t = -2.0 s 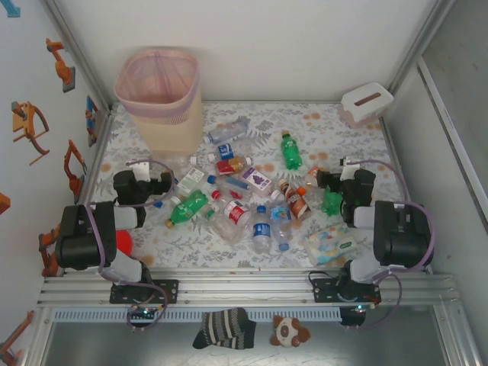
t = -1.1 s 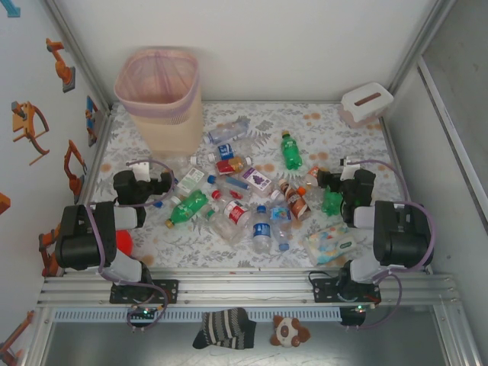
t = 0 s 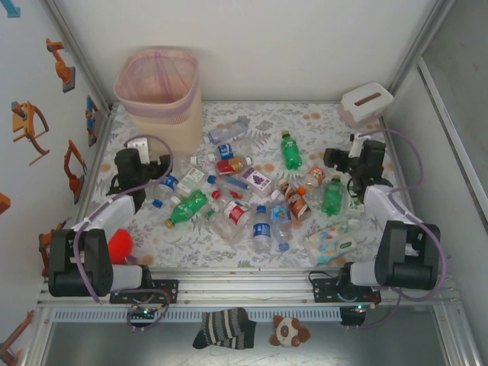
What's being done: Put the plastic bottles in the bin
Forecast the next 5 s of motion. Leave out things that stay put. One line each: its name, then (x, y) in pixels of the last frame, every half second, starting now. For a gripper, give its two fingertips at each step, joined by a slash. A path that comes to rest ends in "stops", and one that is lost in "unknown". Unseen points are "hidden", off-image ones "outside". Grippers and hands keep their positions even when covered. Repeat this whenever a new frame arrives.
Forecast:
green bottle with yellow cap: (291, 151) (291, 151) (291, 151) (291, 151) (291, 151) (289, 144) (281, 123) (266, 107) (257, 102) stops
robot's left gripper: (139, 157)/(165, 155) (147, 155)/(171, 149) (152, 155)/(176, 151) (152, 156)/(176, 153) (152, 156)/(176, 153) (154, 155)/(177, 152) (180, 141)/(200, 136) (230, 109)/(245, 119) (256, 94)/(261, 118) (260, 95)/(257, 119) (262, 98)/(258, 116)
robot's right gripper: (330, 151)/(352, 155) (314, 147)/(332, 152) (294, 152)/(311, 154) (285, 158)/(303, 158) (286, 162)/(302, 163) (287, 159)/(302, 160) (278, 139)/(291, 137) (266, 125)/(276, 120) (258, 130)/(265, 119) (255, 132)/(259, 118) (255, 134)/(259, 119)

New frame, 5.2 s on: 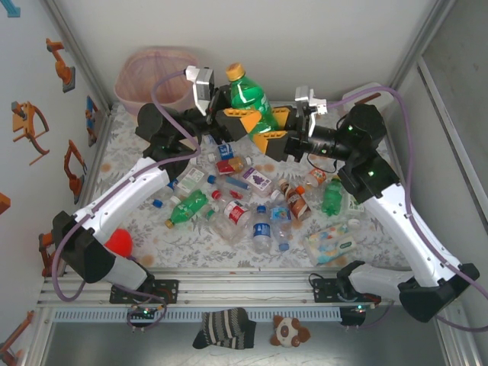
green bottle with yellow cap: (253, 104) (226, 85) (199, 66) (182, 63) (168, 65) (172, 79) (179, 86) hidden hidden hidden hidden
robot's left gripper: (262, 98)/(259, 117) (264, 96)/(262, 113) (212, 64)/(222, 72) (162, 61)/(177, 63) (156, 55)/(171, 56) (168, 79)/(180, 81) (178, 94)/(190, 97) (174, 102)/(190, 106) (171, 100)/(190, 105) (165, 83)/(185, 88) (163, 87)/(183, 93)
robot's right gripper: (256, 134)/(259, 119) (261, 136)/(272, 116) (270, 133)/(287, 117) (266, 133)/(283, 119) (265, 130)/(283, 116) (264, 130)/(281, 117) (264, 130)/(281, 117) (263, 130)/(280, 117) (263, 130)/(280, 117) (265, 130)/(283, 116) (266, 132)/(284, 118)

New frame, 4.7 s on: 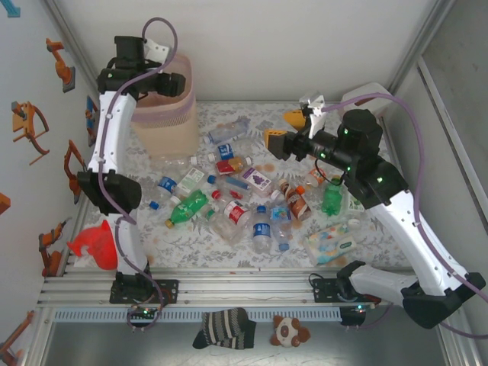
clear bottle with blue cap and label: (165, 188) (165, 188) (165, 188) (165, 188) (165, 188) (166, 188) (167, 189) (168, 190) (161, 170) (156, 137) (151, 96)
robot's left gripper: (162, 76)/(182, 81) (165, 103)/(185, 110) (160, 165)/(179, 170) (157, 183)/(175, 187) (156, 182)/(175, 185) (159, 182)/(176, 184) (159, 183)/(176, 186) (162, 186)/(176, 188) (156, 165)/(170, 166) (148, 128)/(163, 129) (140, 85)/(155, 86)
robot's right gripper: (265, 131)/(283, 117) (266, 133)/(284, 119) (261, 143)/(279, 131) (261, 146)/(278, 135) (262, 146)/(279, 135) (264, 146)/(281, 134) (265, 146)/(282, 134) (265, 146)/(282, 134) (265, 145)/(283, 133) (266, 145)/(283, 133) (270, 144)/(288, 132)

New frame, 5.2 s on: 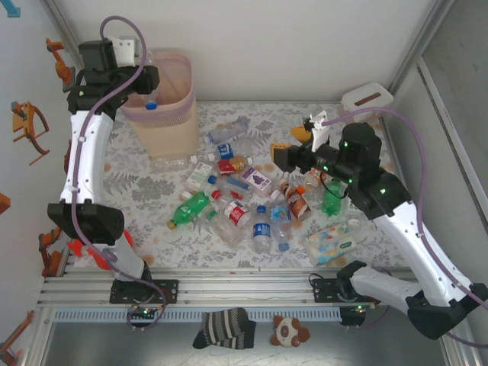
clear bottle with blue cap and label: (149, 79) (150, 69) (153, 84) hidden hidden hidden hidden hidden hidden hidden hidden
robot's left gripper: (140, 71)/(154, 71) (142, 59)/(156, 60) (152, 88)/(164, 89) (154, 106)/(166, 107) (151, 107)/(169, 109) (150, 105)/(169, 107) (143, 81)/(163, 84) (153, 89)/(174, 94) (168, 145)/(187, 150) (174, 154)/(192, 157) (176, 154)/(194, 157)
robot's right gripper: (272, 144)/(290, 132) (280, 147)/(300, 135) (279, 147)/(298, 135) (275, 144)/(294, 133) (280, 145)/(299, 133) (281, 144)/(301, 133) (279, 139)/(301, 131) (276, 142)/(297, 135) (299, 139)/(322, 139) (335, 167)/(355, 175) (339, 187)/(356, 195)

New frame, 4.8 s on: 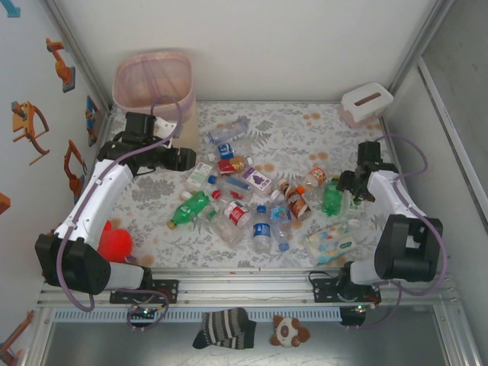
green bottle with yellow cap: (332, 197) (331, 196) (331, 196) (332, 194) (321, 157) (295, 127) (265, 115) (251, 115) (240, 104) (201, 81) (155, 64)
clear bottle with green and white label: (355, 205) (355, 205) (358, 206) (368, 208) stops
robot's left gripper: (175, 154)/(193, 157) (176, 154)/(194, 157) (176, 154)/(194, 157) (176, 154)/(194, 157) (192, 136)/(206, 139) (227, 118)/(235, 130) (257, 117)/(254, 140) (261, 123)/(257, 140) (255, 119)/(252, 132) (206, 84)/(216, 90) (153, 75)/(166, 73)
robot's right gripper: (344, 186)/(363, 193) (329, 185)/(346, 193) (323, 189)/(340, 196) (325, 188)/(340, 195) (327, 151)/(341, 157) (283, 119)/(295, 116) (257, 117)/(264, 107) (246, 118)/(252, 106) (249, 119)/(261, 104) (264, 120)/(281, 107) (265, 123)/(282, 110)

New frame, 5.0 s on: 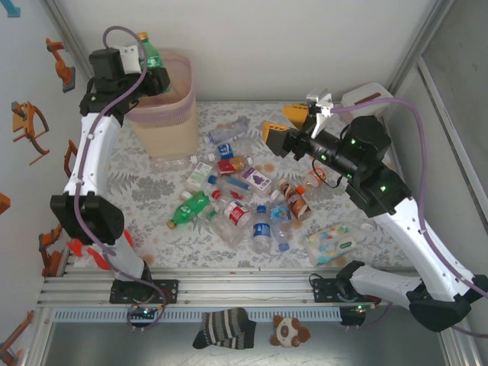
green bottle with yellow cap: (153, 63) (166, 77) (173, 87) hidden hidden hidden hidden hidden hidden hidden hidden
robot's left gripper: (152, 75)/(166, 73) (165, 78)/(177, 75) (173, 100)/(184, 96) (173, 113)/(186, 107) (172, 117)/(188, 110) (163, 99)/(179, 93) (158, 81)/(177, 83) (181, 115)/(195, 135) (182, 141)/(192, 165) (174, 154)/(183, 174) (172, 156)/(181, 175)
robot's right gripper: (265, 123)/(282, 110) (269, 125)/(288, 113) (273, 128)/(293, 116) (275, 128)/(295, 116) (277, 128)/(298, 116) (280, 128)/(301, 116) (279, 129)/(301, 117) (278, 132)/(300, 119) (278, 135)/(299, 123) (278, 140)/(299, 127) (276, 140)/(298, 128)

